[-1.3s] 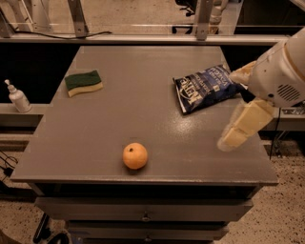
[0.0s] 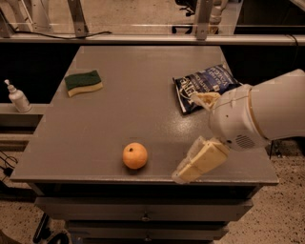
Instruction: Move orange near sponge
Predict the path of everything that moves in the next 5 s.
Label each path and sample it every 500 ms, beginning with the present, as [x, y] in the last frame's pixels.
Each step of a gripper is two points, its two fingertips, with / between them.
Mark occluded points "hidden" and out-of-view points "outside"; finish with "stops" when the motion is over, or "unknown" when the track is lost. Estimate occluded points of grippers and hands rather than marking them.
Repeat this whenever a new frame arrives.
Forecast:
robot gripper with yellow fingers: [175, 178]/[192, 97] [167, 187]/[184, 106] [157, 193]/[175, 112] [145, 195]/[165, 117] [137, 196]/[159, 122] [130, 184]/[147, 131] [128, 180]/[137, 143] [128, 179]/[138, 142] [128, 179]/[148, 124] [127, 182]/[152, 120] [127, 185]/[157, 116]

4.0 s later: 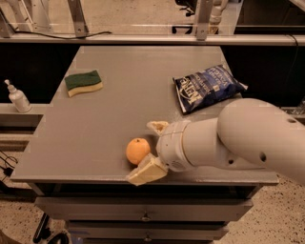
orange: [138, 151] [138, 152] [138, 153] [137, 154] [138, 147] [140, 137] [139, 127] [134, 117] [122, 102] [113, 89] [108, 83]
robot gripper with yellow fingers: [128, 179]/[148, 124] [127, 182]/[152, 120] [127, 185]/[157, 116] [126, 173]/[145, 131] [127, 161]/[140, 133] [128, 149]/[138, 127] [127, 140]/[137, 117] [122, 131]/[132, 106] [111, 115]/[121, 93] [103, 102]/[113, 81] [98, 94]/[108, 75]

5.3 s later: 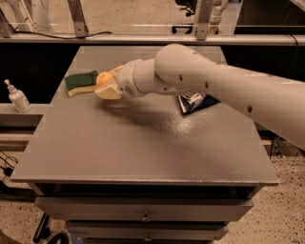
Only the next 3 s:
robot gripper with yellow fingers: [96, 91]/[106, 74] [94, 92]/[105, 76] [93, 91]/[104, 75] [92, 93]/[106, 72] [88, 102]/[112, 68] [92, 103]/[119, 63] [95, 103]/[126, 58]

